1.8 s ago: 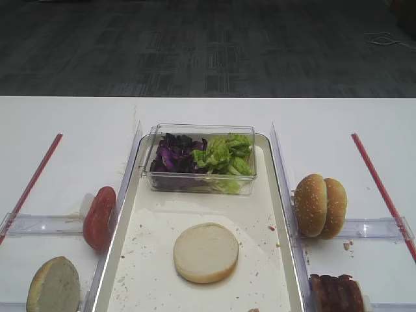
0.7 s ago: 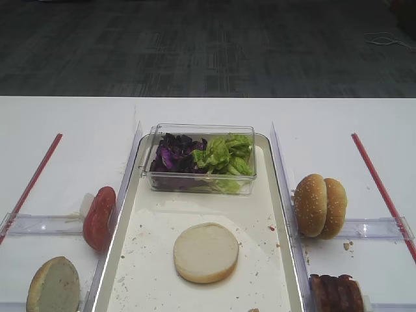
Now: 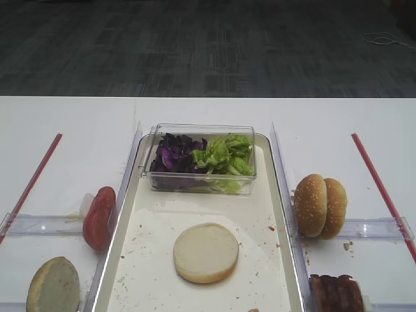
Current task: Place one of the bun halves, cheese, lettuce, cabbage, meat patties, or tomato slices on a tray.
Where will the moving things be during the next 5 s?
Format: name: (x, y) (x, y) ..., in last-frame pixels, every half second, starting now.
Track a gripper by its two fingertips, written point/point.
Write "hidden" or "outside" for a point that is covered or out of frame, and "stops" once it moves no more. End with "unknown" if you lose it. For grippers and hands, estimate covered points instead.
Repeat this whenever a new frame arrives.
robot's right gripper: outside outside outside (372, 149)/(414, 147) (352, 133)/(389, 134) (276, 123)/(306, 120) (215, 148)/(244, 140) (213, 165)/(237, 157) (215, 164)/(233, 158) (222, 161)/(226, 160) (221, 149)/(223, 148)

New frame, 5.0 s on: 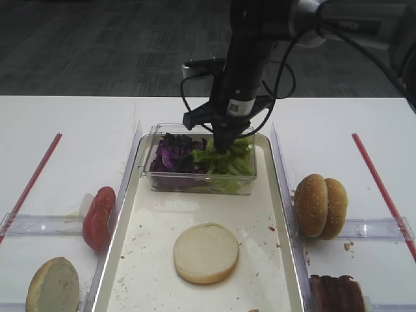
green lettuce leaf: (213, 153) (209, 101) (190, 95) (214, 174) (221, 207) (213, 228) (207, 241) (202, 243) (203, 246) (205, 249) (207, 250)
robot's right gripper: (221, 149)/(223, 148) (218, 84)/(220, 83) (205, 66)/(208, 66) (249, 172)/(252, 171) (240, 185)/(242, 184) (223, 206)/(225, 205) (226, 222)/(228, 221) (220, 236)/(222, 235) (227, 250)/(229, 249) (216, 262)/(247, 239) (215, 262)/(248, 237)

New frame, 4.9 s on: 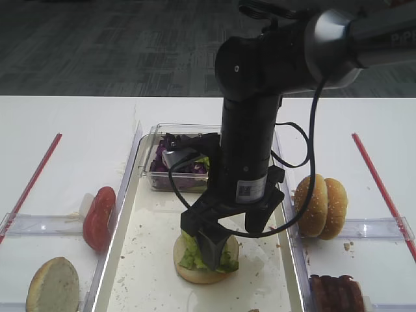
robot's right gripper: (215, 263)/(248, 238) (207, 212)/(244, 187) (231, 169)/(271, 149) (392, 118)/outside (400, 131)/outside outside outside outside outside outside outside

